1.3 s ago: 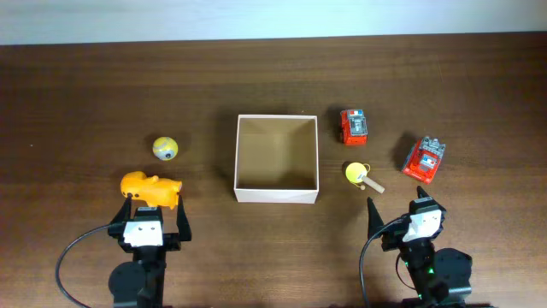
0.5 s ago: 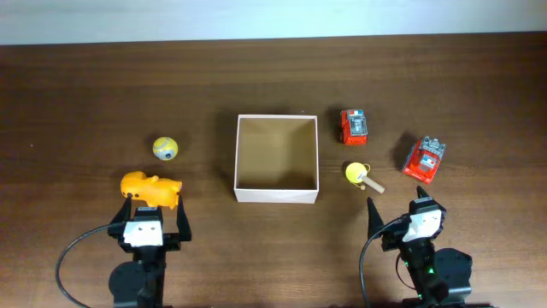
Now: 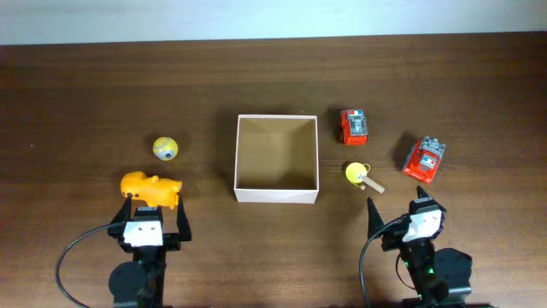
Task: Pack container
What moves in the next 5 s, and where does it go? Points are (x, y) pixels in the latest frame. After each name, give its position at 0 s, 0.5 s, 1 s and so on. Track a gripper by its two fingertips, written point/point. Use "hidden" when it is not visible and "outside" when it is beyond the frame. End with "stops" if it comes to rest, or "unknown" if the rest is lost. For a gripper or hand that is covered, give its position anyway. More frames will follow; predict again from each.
robot's right gripper: (370, 199)/(413, 189) (370, 199)/(414, 189) (380, 192)/(426, 186) (396, 122)/(447, 118) (383, 101)/(425, 115) (419, 102)/(460, 126) (427, 139)/(467, 162) (408, 123)/(446, 142) (404, 131)/(442, 151) (403, 162)/(440, 182) (401, 153)/(438, 170)

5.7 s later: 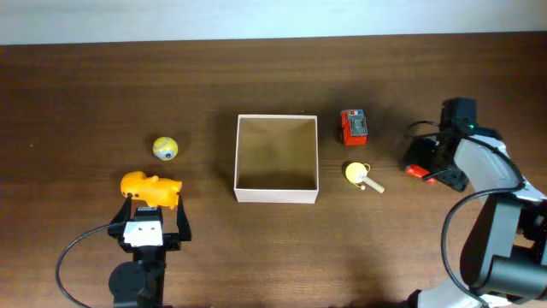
robot's right gripper: (413, 161)/(449, 180) (417, 158)/(454, 175) (419, 156)/(454, 167) (422, 158)/(448, 165) (424, 157)/(445, 164) (426, 145)/(450, 152) (420, 146)/(458, 150) (413, 155)/(451, 158) (417, 155)/(446, 157) (419, 154)/(441, 156) (417, 151)/(437, 153)

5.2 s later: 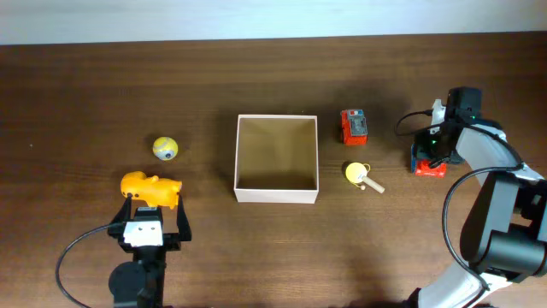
red toy fire truck with grey top: (432, 155) (432, 143) (438, 115) (411, 85) (343, 82) (299, 100) (291, 119) (297, 133) (296, 140) (291, 144) (288, 148)
robot's right gripper: (416, 151)/(437, 153) (417, 138)/(437, 140) (423, 110)/(444, 112) (394, 77)/(415, 76) (319, 81)/(340, 75) (275, 100)/(297, 95) (276, 112)/(298, 111) (284, 129)/(305, 129) (285, 136)/(305, 135) (283, 139)/(306, 139) (278, 136)/(306, 136)

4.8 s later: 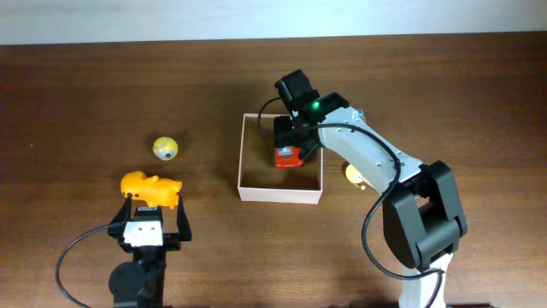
red toy fire truck with grey top: (289, 147) (287, 150) (286, 151) (286, 151) hidden hidden hidden hidden hidden hidden (301, 142)
robot's right gripper: (280, 138)/(307, 137) (265, 133)/(292, 133) (251, 130)/(266, 130) (250, 153)/(263, 152) (260, 170)/(273, 169) (263, 161)/(276, 159) (250, 152)/(262, 151) (259, 151)/(270, 150) (269, 154)/(281, 153) (264, 141)/(275, 139) (267, 144)/(278, 143)

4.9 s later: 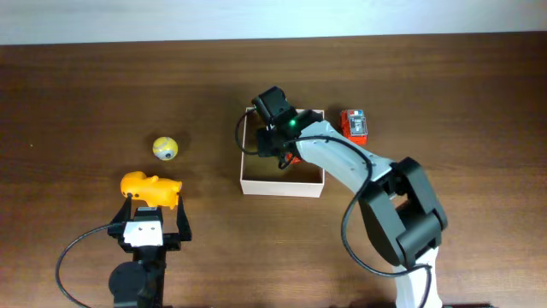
red toy fire truck with grey top: (299, 142) (309, 141) (312, 141) (315, 140) (316, 140) (320, 141) (321, 141) (325, 142) (324, 142) hidden (306, 140)
open white cardboard box: (283, 152) (286, 151) (289, 151) (292, 150) (293, 150) (296, 150) (297, 150) (301, 149) (301, 149) (291, 150) (284, 150)
robot's right gripper: (266, 144)/(277, 142) (277, 139)/(287, 138) (280, 133)/(290, 132) (280, 132)/(289, 128) (285, 132)/(291, 129) (291, 133)/(298, 129) (296, 130)/(303, 127) (302, 127)/(309, 123) (272, 134)/(282, 128) (261, 141)/(270, 135) (249, 150)/(258, 143)

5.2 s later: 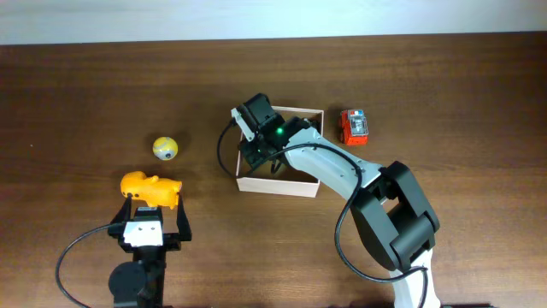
red toy fire truck with grey top: (306, 140) (301, 140) (295, 142) (295, 142) hidden (295, 142) stops
open white cardboard box: (281, 151) (275, 151) (270, 153) stops
robot's right gripper: (248, 151)/(257, 144) (241, 156)/(249, 149) (237, 167)/(246, 160) (259, 161)/(269, 154) (256, 156)/(266, 148) (254, 172)/(263, 165) (258, 179)/(268, 171) (240, 146)/(253, 135) (271, 92)/(307, 73) (354, 78)/(393, 79) (351, 108)/(386, 111)

